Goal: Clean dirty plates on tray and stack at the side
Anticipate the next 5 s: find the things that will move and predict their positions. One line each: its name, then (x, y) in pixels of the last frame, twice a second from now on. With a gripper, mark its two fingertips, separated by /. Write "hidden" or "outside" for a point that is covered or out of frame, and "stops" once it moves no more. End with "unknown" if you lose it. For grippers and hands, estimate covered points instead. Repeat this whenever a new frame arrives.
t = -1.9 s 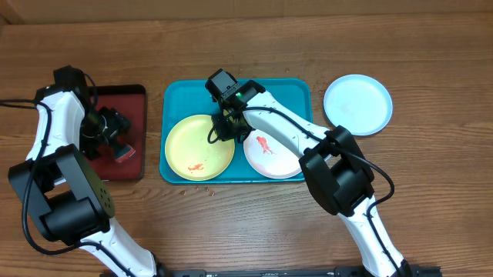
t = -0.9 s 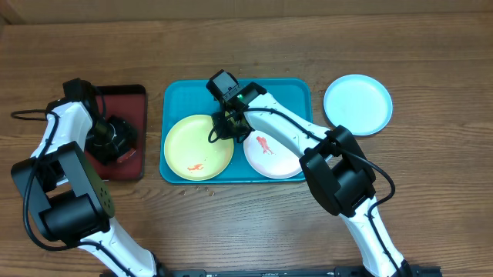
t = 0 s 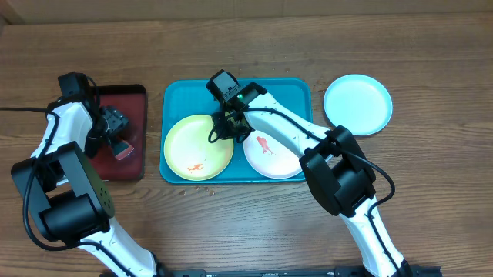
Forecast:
red and green sponge: (121, 148) (126, 148) (132, 151) (135, 153) (129, 152) (121, 153) (113, 157) (99, 160) (93, 160) (91, 159) (104, 159)
dark red water tray: (110, 132) (113, 131) (118, 133) (121, 134) (121, 134) (121, 134) (121, 134) (121, 134) (119, 134) stops
robot's left gripper: (97, 149)/(119, 127) (104, 149)/(116, 138) (110, 165)/(133, 141) (107, 153)/(130, 131) (132, 159)/(145, 148) (125, 158)/(126, 157) (115, 163)/(122, 158) (99, 169)/(101, 168) (96, 167)/(96, 166) (88, 163)/(89, 163) (105, 164)/(113, 156)

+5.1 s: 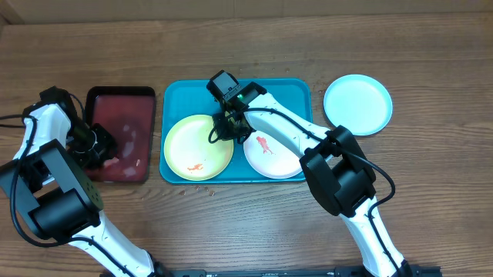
red and green sponge: (107, 159) (106, 159) (101, 140) (123, 130) (144, 127) (145, 127) (145, 128) (151, 129) (176, 125) (191, 124) (196, 129)
yellow plate: (199, 147) (199, 147) (199, 147) (198, 143) (197, 140) (198, 141) (197, 142) (196, 142) (197, 134) (202, 127) (201, 127)
robot's left gripper: (103, 167)/(119, 151) (95, 159)/(113, 144) (99, 145)/(100, 144) (128, 129)/(128, 129) (146, 126)/(146, 126) (146, 127)/(146, 127) (146, 128)/(146, 128) (149, 128)/(149, 128) (177, 123)/(177, 123) (189, 117)/(189, 117) (198, 129)/(198, 129)
robot's right gripper: (226, 135)/(232, 133) (226, 135)/(231, 133) (226, 134)/(231, 133) (228, 133)/(228, 133) (222, 130)/(240, 124) (213, 129)/(224, 113) (207, 128)/(215, 115) (218, 120)/(218, 120) (230, 127)/(230, 127) (238, 133)/(238, 133) (234, 130)/(239, 130)

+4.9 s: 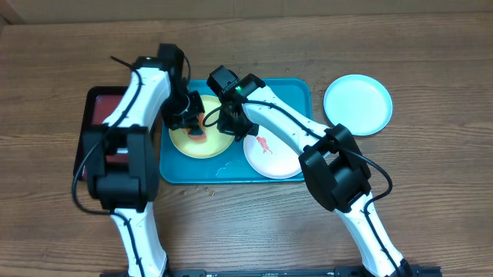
red and green sponge: (196, 129) (194, 133) (194, 136) (199, 132) (200, 129) (197, 127) (193, 125) (192, 129) (190, 133) (191, 139) (192, 145)
robot's left gripper: (196, 124)/(196, 124) (198, 131)/(199, 131) (183, 136)/(184, 136) (194, 122)/(194, 122) (193, 129)/(193, 129) (166, 133)/(166, 133) (184, 123)/(199, 120) (187, 118)/(197, 116) (188, 128)/(188, 128) (179, 121)/(179, 121) (204, 133)/(204, 132)
robot's right gripper: (237, 132)/(238, 132) (228, 123)/(239, 120) (232, 122)/(232, 122) stops

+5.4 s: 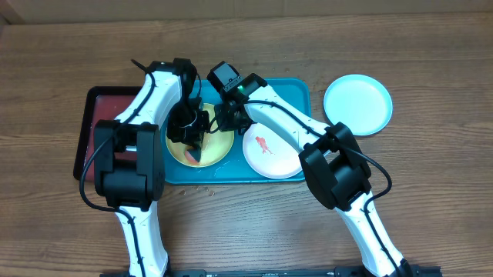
red and green sponge: (193, 149) (198, 142) (201, 138) (188, 141) (162, 135) (137, 129) (122, 138) (126, 141) stops
yellow plate: (200, 135) (199, 134) (197, 134) (194, 133) (194, 132) (203, 120) (214, 100) (212, 93) (231, 106) (313, 86) (358, 86)
robot's left gripper: (199, 147)/(199, 147) (204, 140)/(204, 140) (204, 136)/(204, 136) (180, 140)/(181, 140) (154, 126)/(154, 126) (116, 122)/(116, 122) (117, 134)/(117, 134) (120, 134)/(120, 134) stops
robot's right gripper: (232, 124)/(232, 124) (232, 124)/(232, 124) (230, 122)/(230, 122) (227, 124)/(227, 124) (227, 125)/(227, 125) (235, 101)/(235, 101) (232, 81)/(232, 81) (227, 74)/(227, 74) (252, 86)/(252, 86) (359, 84)/(359, 84) (399, 95)/(399, 95)

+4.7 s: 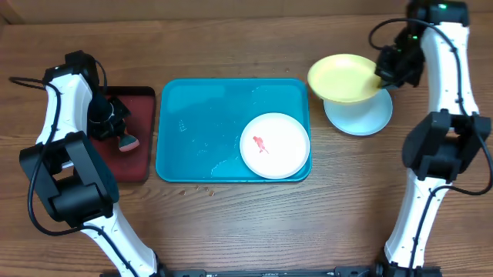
red and green sponge: (127, 141) (127, 141) (127, 141) (127, 141) (127, 141) (127, 141) (128, 140) (131, 137) (134, 134) (137, 132) (143, 125)
yellow plate: (345, 78) (366, 92) (357, 104) stops
white plate: (274, 145) (274, 145) (274, 145) (274, 145) (274, 145) (272, 146) (268, 146) (262, 141) (254, 136) (246, 132) (236, 130)
robot's left gripper: (121, 134)/(121, 134) (121, 134)/(121, 134) (121, 134)/(121, 134) (121, 134)/(121, 134) (121, 134)/(121, 134) (121, 134)/(121, 134) (123, 133)/(123, 133) (123, 133)/(123, 133) (128, 130)/(129, 130) (129, 129)/(129, 129) (133, 118)/(134, 118)
robot's right gripper: (380, 88)/(380, 88) (399, 101)/(400, 101) (378, 102)/(408, 115) (300, 101)/(332, 96) (289, 140)/(310, 130) (293, 142)/(306, 136) (292, 146)/(306, 144) (298, 150)/(300, 150) (283, 133)/(292, 134) (282, 130)/(282, 130) (268, 130)/(268, 130)

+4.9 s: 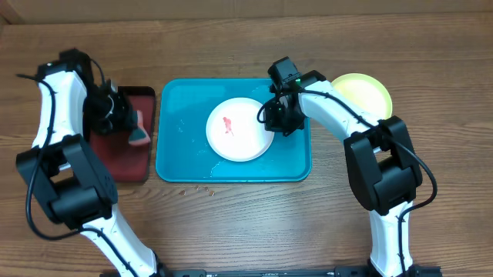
red and green sponge: (139, 130) (161, 106) (219, 125) (220, 134) (199, 133) (222, 123) (216, 134) (213, 135) (213, 132) (170, 129) (116, 125)
white plate: (240, 129) (224, 132) (223, 132) (220, 131) (217, 130) (220, 128) (216, 134) stops
robot's left gripper: (135, 125)/(135, 125) (162, 105)/(162, 105) (218, 120)/(219, 120) (213, 129)/(213, 129) (188, 125)/(188, 125) (229, 115)/(229, 115) (218, 133)/(218, 133) (186, 124)/(186, 124) (215, 123)/(215, 123) (179, 122)/(179, 122) (113, 123)/(113, 123)
robot's right gripper: (272, 129)/(272, 129) (257, 131)/(258, 131) (257, 132)/(257, 132) (253, 132)/(253, 132) (251, 132)/(251, 132) (255, 130)/(255, 130) (251, 132)/(251, 132) stops

